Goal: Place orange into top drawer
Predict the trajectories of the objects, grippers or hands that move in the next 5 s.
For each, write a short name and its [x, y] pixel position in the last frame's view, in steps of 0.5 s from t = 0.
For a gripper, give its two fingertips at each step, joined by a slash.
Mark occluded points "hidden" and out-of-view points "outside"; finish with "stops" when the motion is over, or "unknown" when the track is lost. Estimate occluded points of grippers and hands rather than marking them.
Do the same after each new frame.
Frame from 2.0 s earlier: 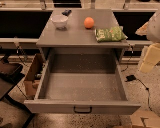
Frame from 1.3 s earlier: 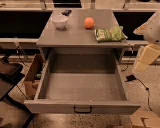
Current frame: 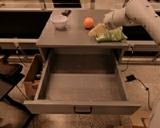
orange: [89, 23] [89, 23] [89, 23] [89, 23] [89, 23] [89, 22] [90, 21] [89, 20] [92, 14] [97, 11] [106, 15]
robot gripper: [90, 35]/[104, 16] [88, 34]/[102, 16] [84, 32]/[98, 16] [82, 28]/[96, 16] [81, 27]/[93, 17] [81, 25]/[90, 18] [83, 22]/[89, 17] [83, 21]/[88, 16] [85, 16]/[90, 10] [90, 12]/[96, 5] [98, 17]/[105, 9]

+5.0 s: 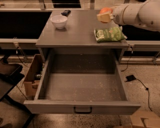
orange: [106, 15] [110, 27] [113, 39] [112, 43] [109, 43] [99, 55] [86, 69] [79, 76] [76, 80] stops
robot gripper: [98, 17]/[105, 9] [102, 29]/[108, 21] [106, 41]/[111, 33] [105, 46]/[110, 37] [102, 46]/[108, 37] [93, 58]/[97, 49] [81, 72]/[85, 63] [74, 79]/[78, 70] [70, 84]/[75, 74] stops

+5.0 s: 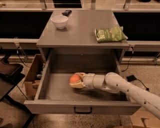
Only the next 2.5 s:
robot gripper: [70, 84]/[74, 74] [69, 87]/[76, 73] [70, 91]/[80, 69] [70, 90]/[82, 66] [76, 86]/[87, 59] [81, 82]/[90, 54]

